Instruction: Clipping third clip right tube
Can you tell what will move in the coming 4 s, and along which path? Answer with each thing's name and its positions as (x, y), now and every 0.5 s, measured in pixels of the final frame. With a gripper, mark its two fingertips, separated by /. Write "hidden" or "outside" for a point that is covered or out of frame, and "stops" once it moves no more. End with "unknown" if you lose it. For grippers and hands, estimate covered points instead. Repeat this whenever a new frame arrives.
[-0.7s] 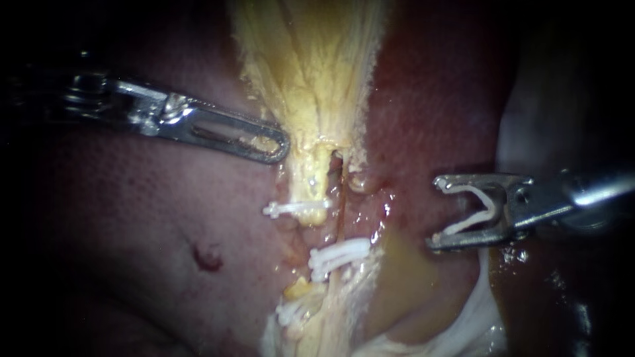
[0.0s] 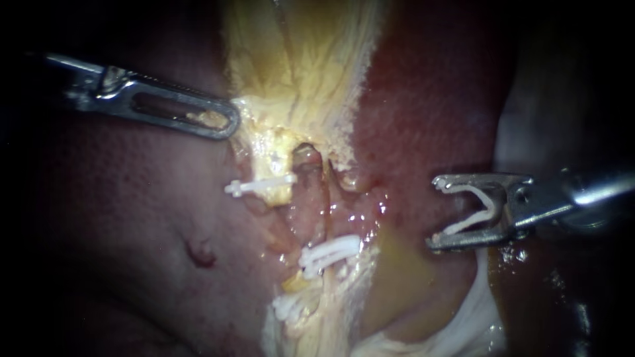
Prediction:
white surgical clip: (466, 209) (425, 205) (384, 201) (353, 190) (333, 186) (332, 198) (334, 201) (335, 190) (334, 185)
right gripper: (434, 182)/(428, 244) (390, 181)/(388, 237) (347, 179)/(349, 231) (320, 169)/(318, 218) (301, 166)/(298, 212) (294, 178)/(298, 227) (290, 182)/(300, 231) (289, 178)/(299, 214) (290, 181)/(296, 204)

